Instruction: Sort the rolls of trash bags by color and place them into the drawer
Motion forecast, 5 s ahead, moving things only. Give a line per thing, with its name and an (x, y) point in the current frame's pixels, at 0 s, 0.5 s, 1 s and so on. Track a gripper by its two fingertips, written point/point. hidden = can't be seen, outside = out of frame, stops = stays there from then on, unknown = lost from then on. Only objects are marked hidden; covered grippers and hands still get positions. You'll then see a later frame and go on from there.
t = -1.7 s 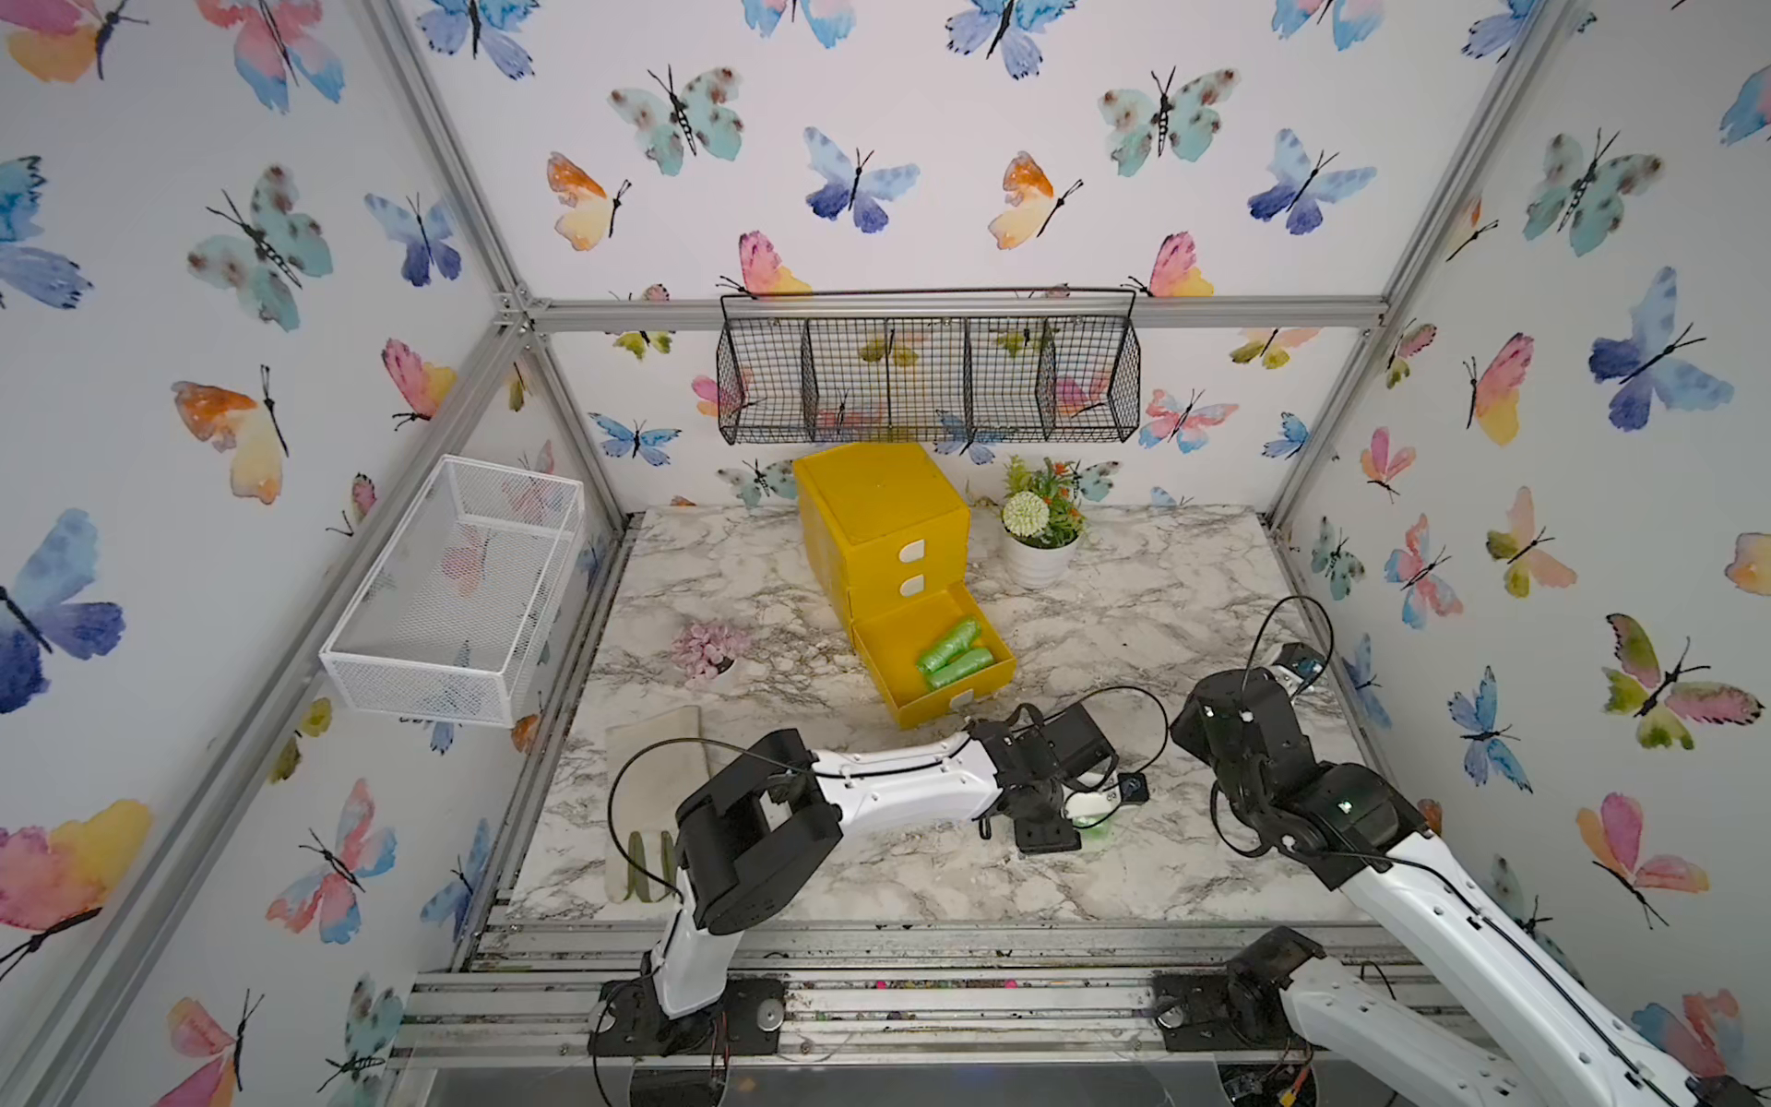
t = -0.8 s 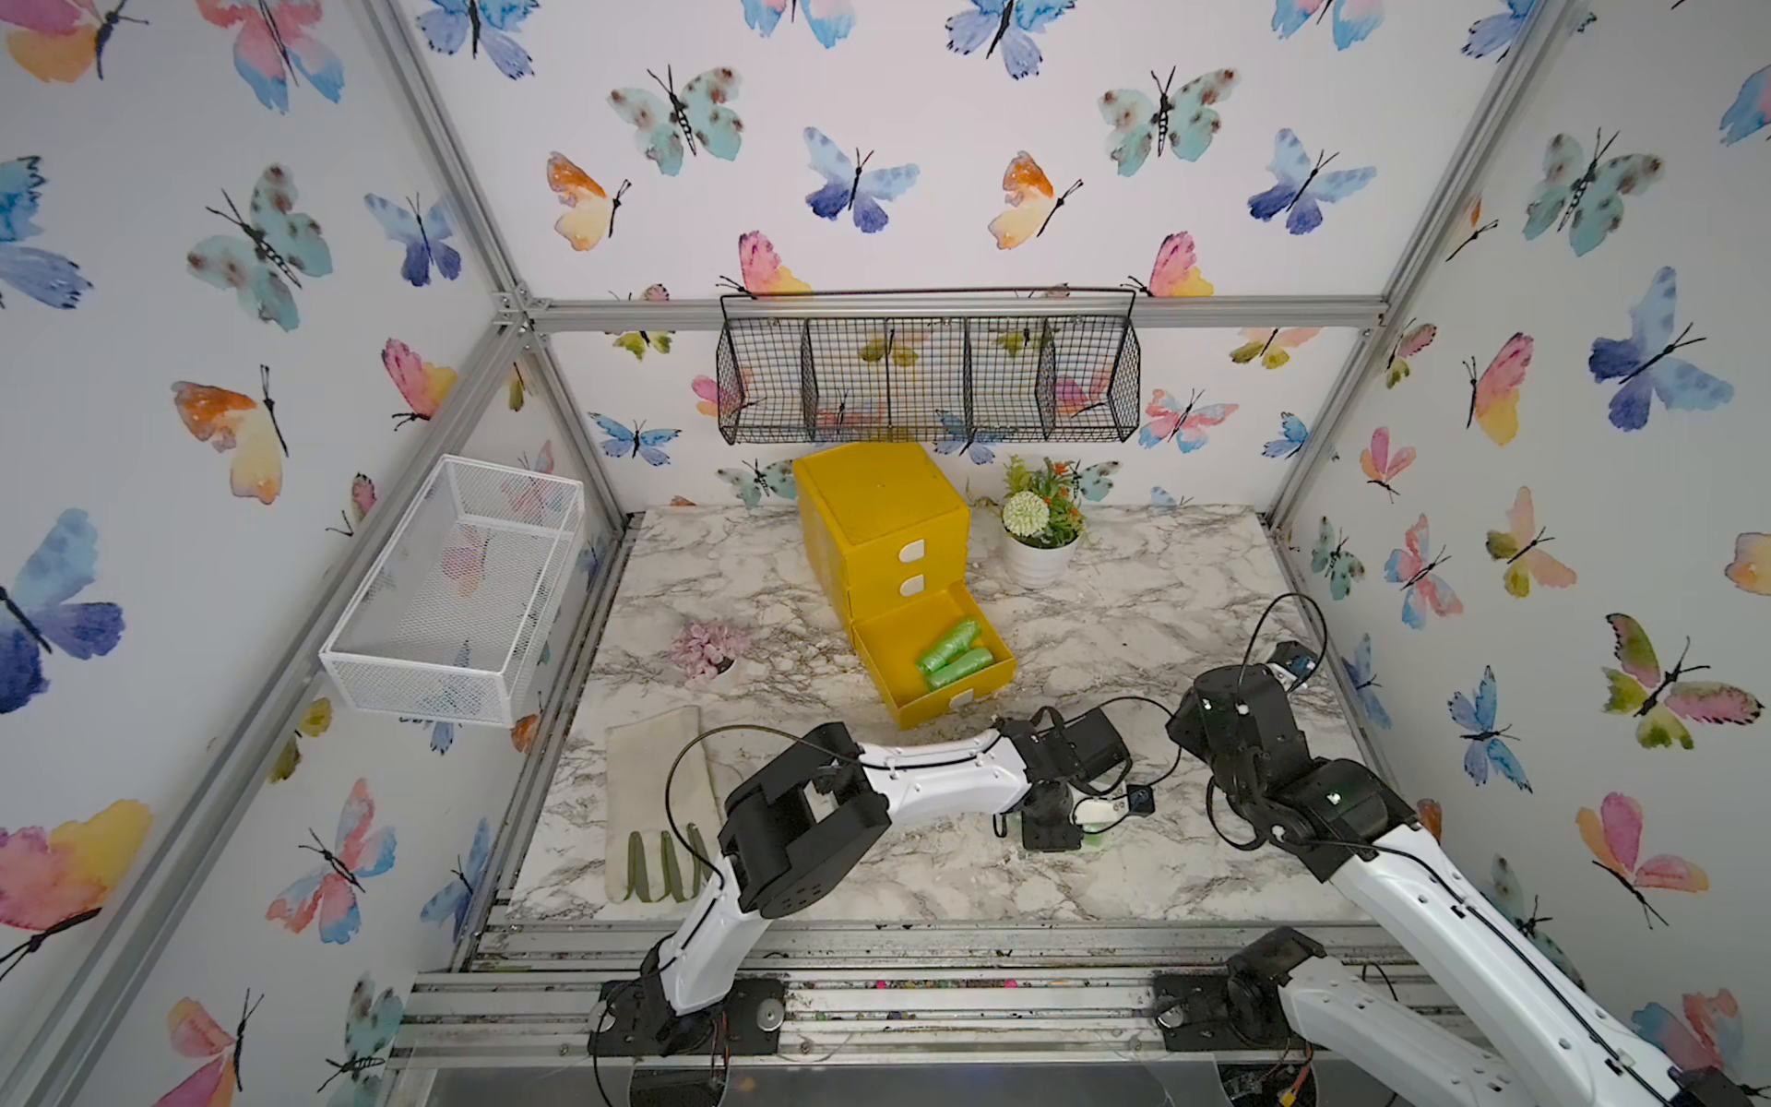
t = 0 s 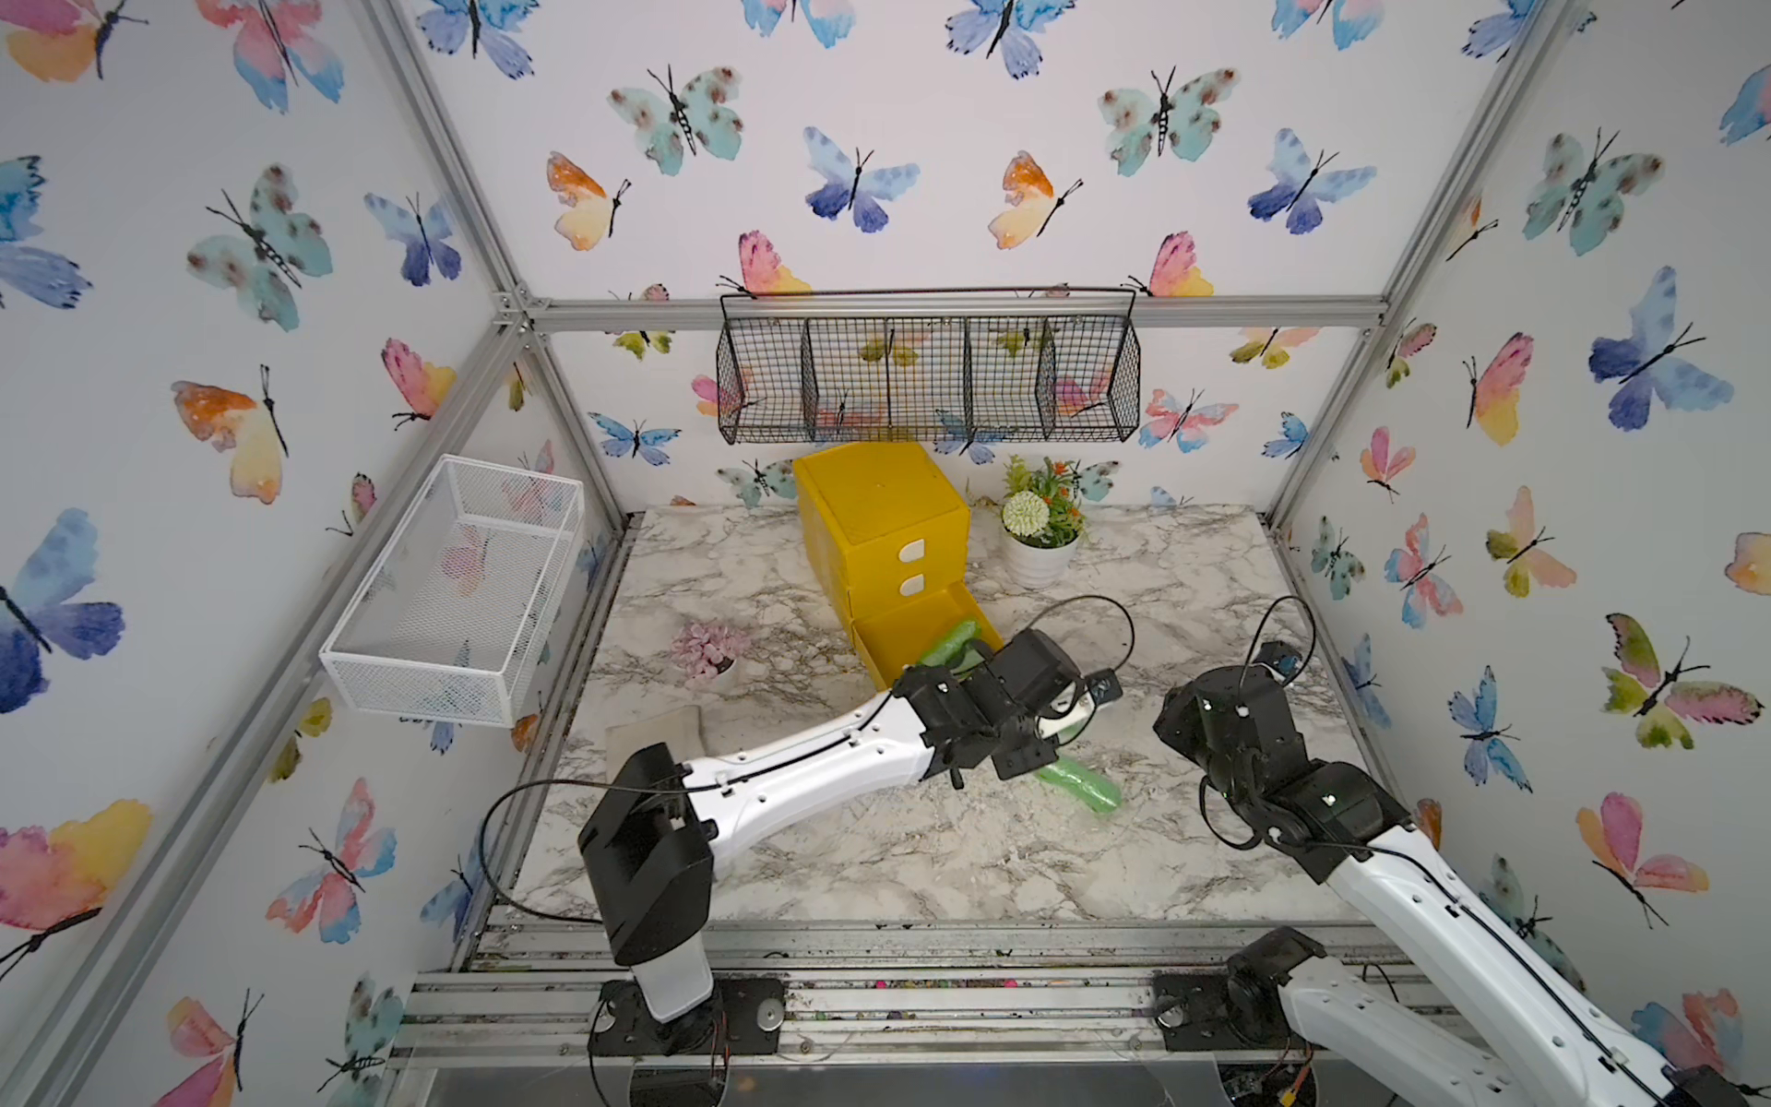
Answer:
robot's left gripper: (1034, 712)/(1041, 729) (928, 607)/(939, 615) (915, 624)/(925, 631) (927, 603)/(936, 610) (926, 625)/(936, 632) (928, 625)/(940, 634) (928, 622)/(942, 632) (929, 606)/(949, 620) (965, 552)/(991, 574) (865, 582)/(917, 611) (759, 645)/(815, 658)
robot's right gripper: (1169, 694)/(1202, 716) (1146, 716)/(1178, 737) (1137, 719)/(1168, 739) (1135, 718)/(1166, 738) (1134, 718)/(1165, 738) (1132, 719)/(1163, 739) (1131, 719)/(1161, 740) (1128, 720)/(1158, 741) (1100, 715)/(1135, 732) (1071, 725)/(1118, 729) (1068, 774)/(1119, 769)

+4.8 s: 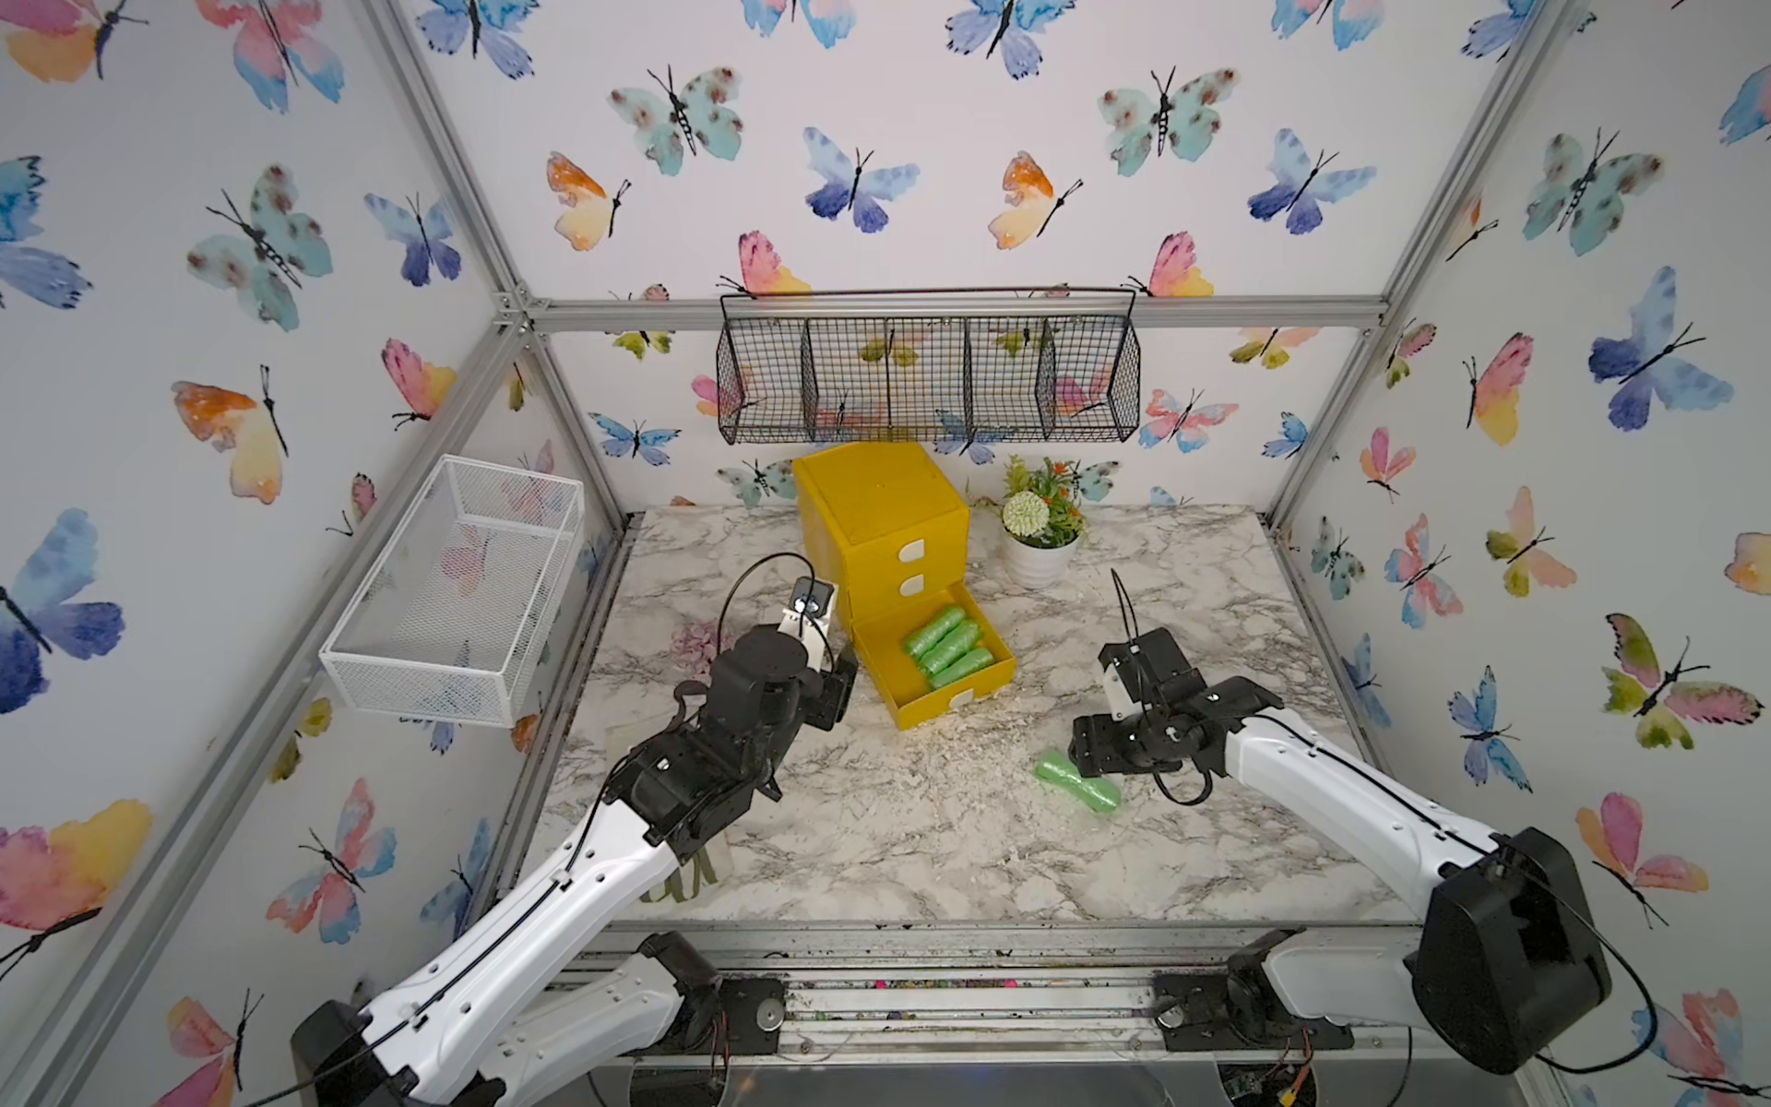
green trash bag roll: (1076, 780) (1075, 782) (1074, 783) (1071, 784) (1068, 786) (1067, 786) (1055, 744) (1000, 700) (936, 659) (906, 647) (899, 657)
robot's left gripper: (794, 628)/(850, 648) (756, 648)/(812, 659) stops
robot's right gripper: (1071, 756)/(1121, 753) (1066, 776)/(1116, 771) (1056, 793)/(1104, 788) (1058, 794)/(1103, 789) (1052, 780)/(1093, 777) (1057, 789)/(1080, 786) (1055, 762)/(1068, 761) (981, 652)/(991, 650) (917, 651)/(927, 650) (891, 649)/(901, 648) (893, 665)/(905, 663)

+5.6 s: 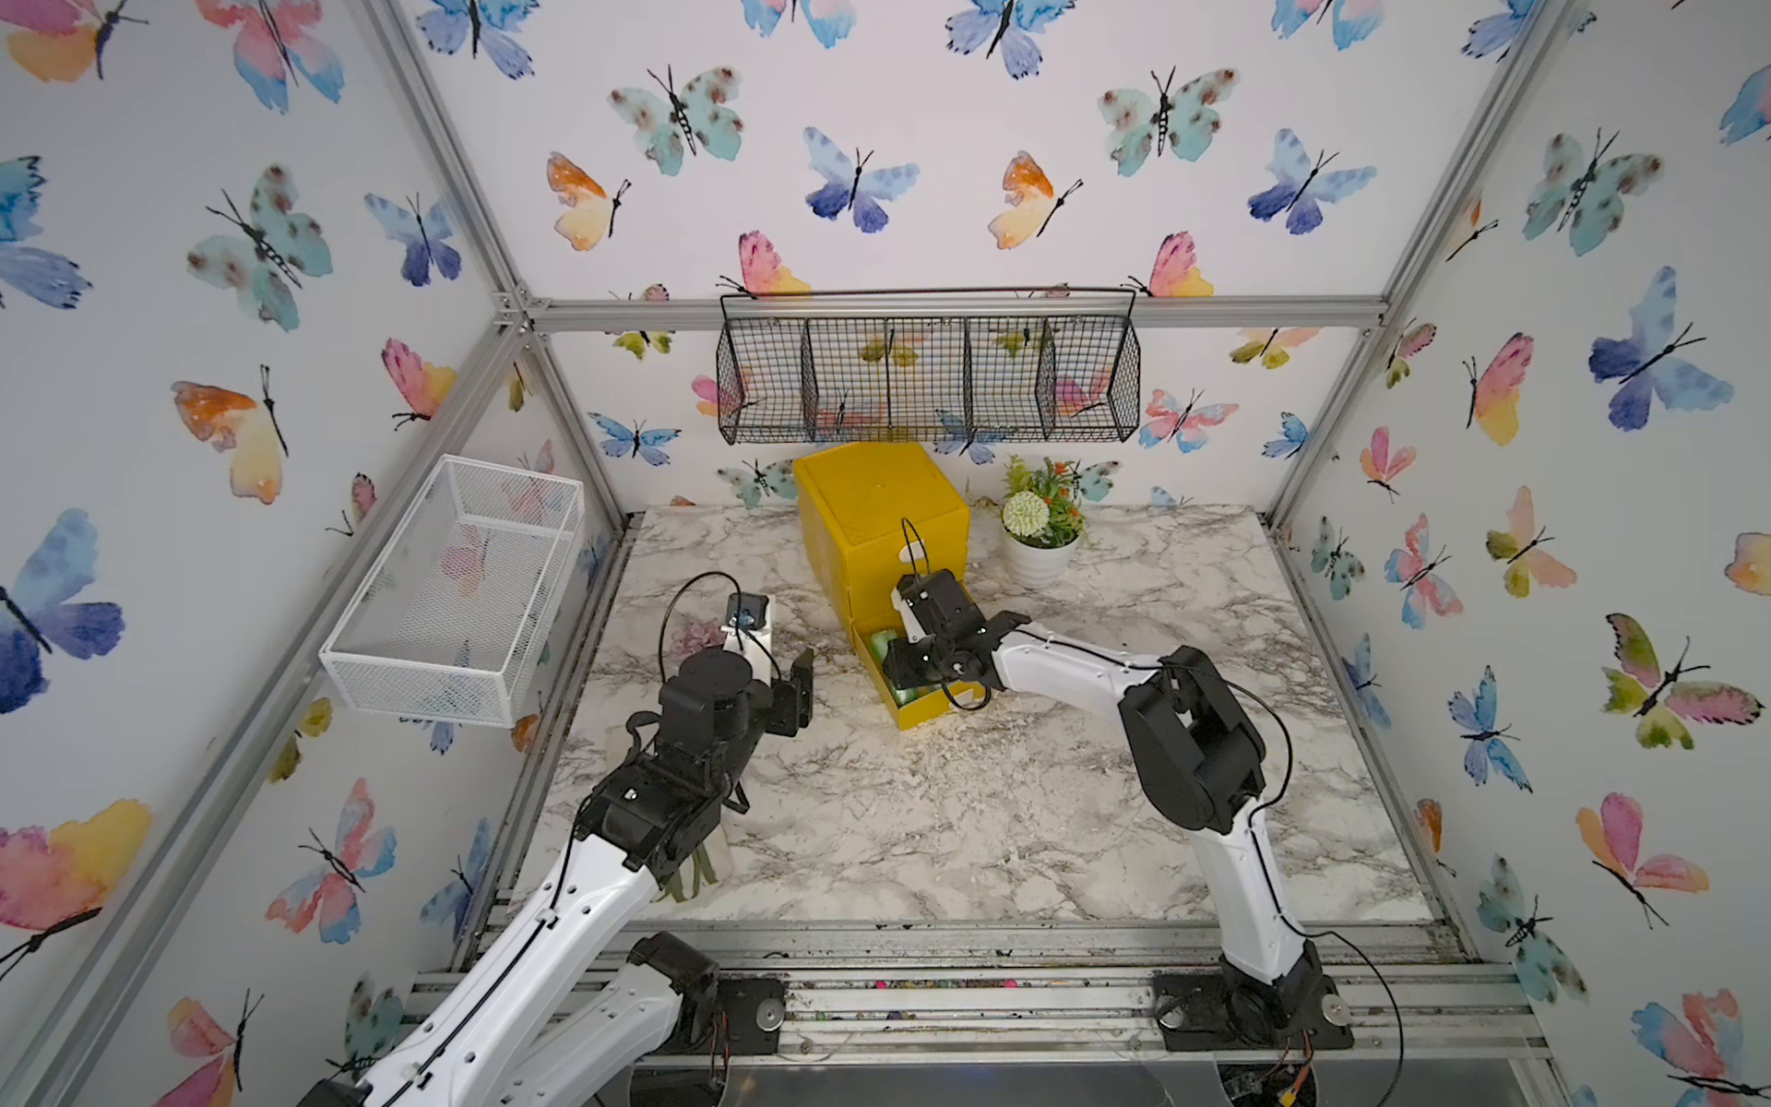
green trash bag roll: (891, 667) (891, 667) (891, 667) (891, 667) (891, 667) (891, 667) (890, 668) (886, 670) (881, 674) (871, 662) (864, 637)
robot's left gripper: (748, 644)/(809, 653) (750, 644)/(814, 655) (750, 599)/(829, 610) (748, 503)/(817, 489) (796, 500)/(849, 485) (817, 518)/(853, 506) stops
robot's right gripper: (881, 669)/(899, 666) (895, 662)/(917, 659) (978, 689)/(1004, 687) (1015, 704)/(1041, 706) (1024, 708)/(1051, 710) (1011, 708)/(1036, 713) (1002, 715)/(1020, 726) (977, 726)/(992, 740) (956, 729)/(969, 743) (931, 710)/(942, 723) (918, 675)/(928, 687)

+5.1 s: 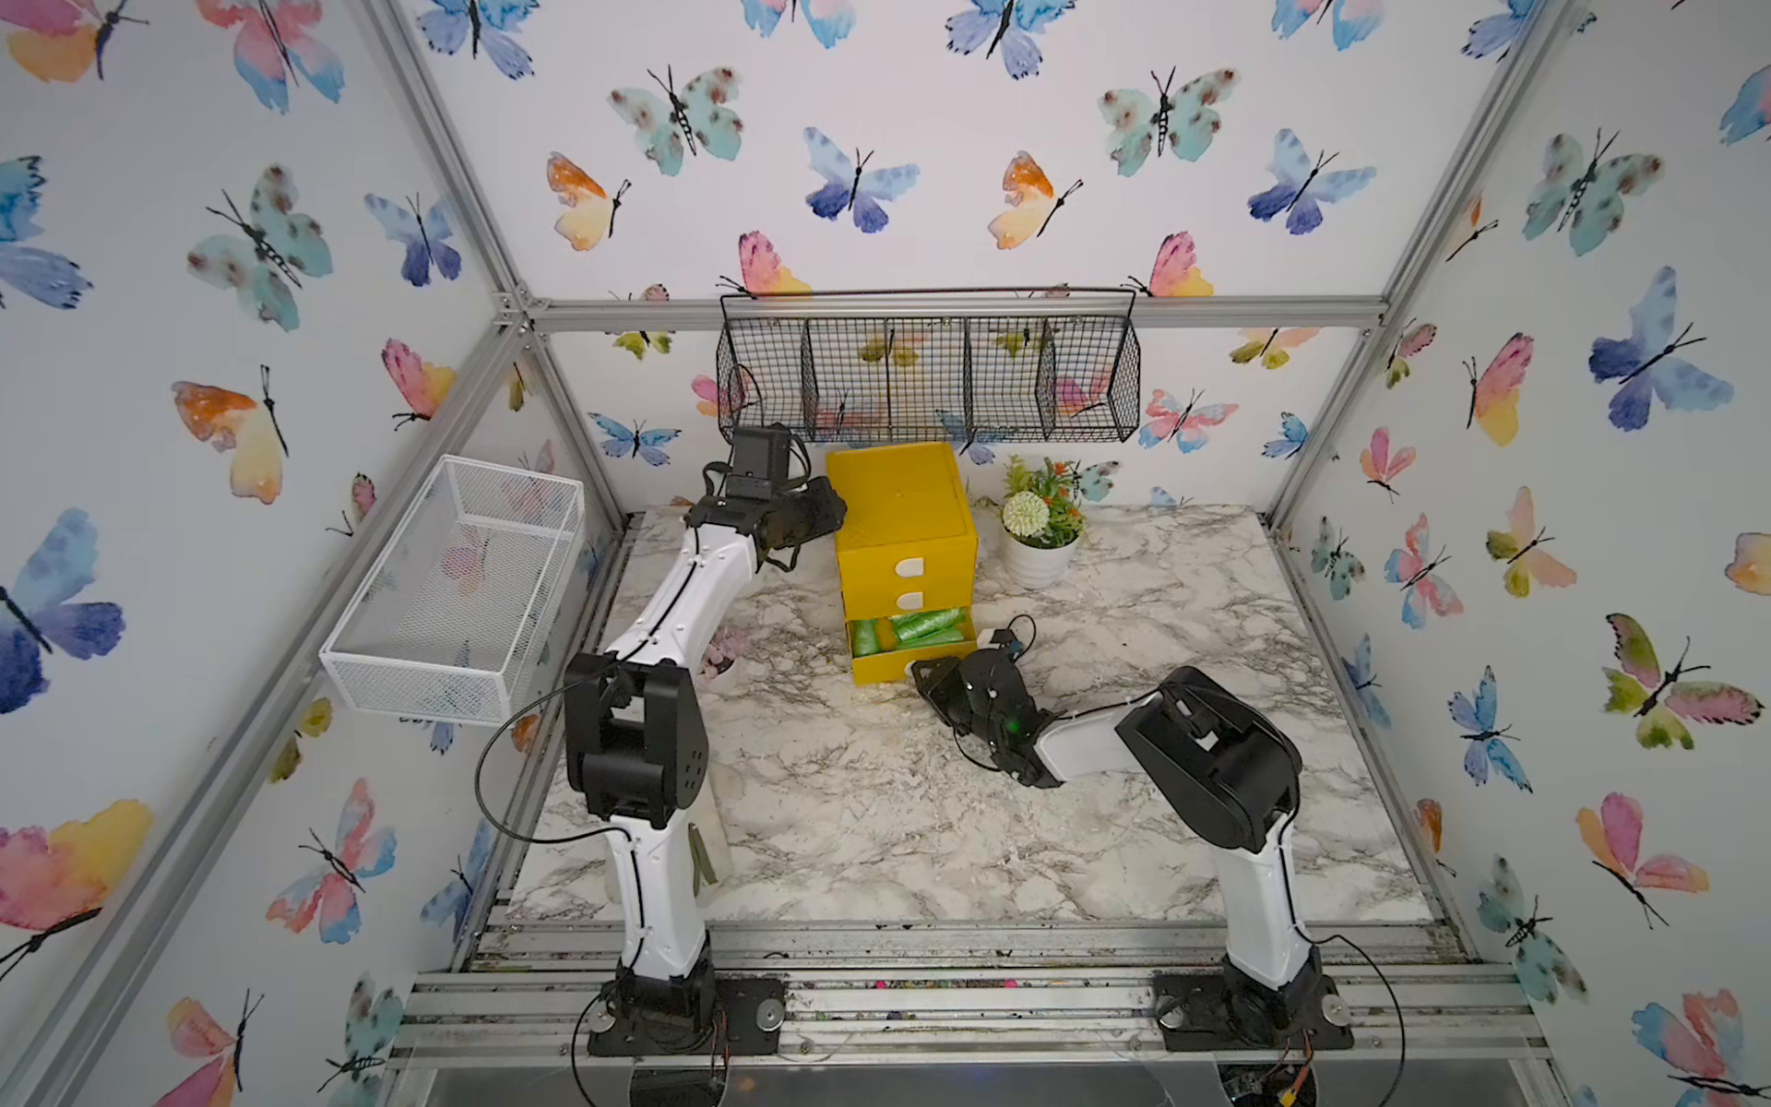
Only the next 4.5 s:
robot's left gripper: (831, 515)/(845, 509) (832, 516)/(846, 510) (832, 516)/(847, 510) (832, 524)/(853, 516) (816, 500)/(852, 489) (740, 541)/(788, 537) (705, 695)/(760, 683) (662, 701)/(729, 681) (644, 713)/(710, 692) (662, 690)/(734, 676)
robot's right gripper: (914, 664)/(923, 677) (904, 655)/(914, 668) (902, 642)/(912, 655) (898, 638)/(910, 652) (915, 658)/(933, 673) (1001, 641)/(1039, 641) (1194, 657)/(1254, 671) (1203, 687)/(1260, 705) (1177, 668)/(1233, 677) (1166, 668)/(1237, 677)

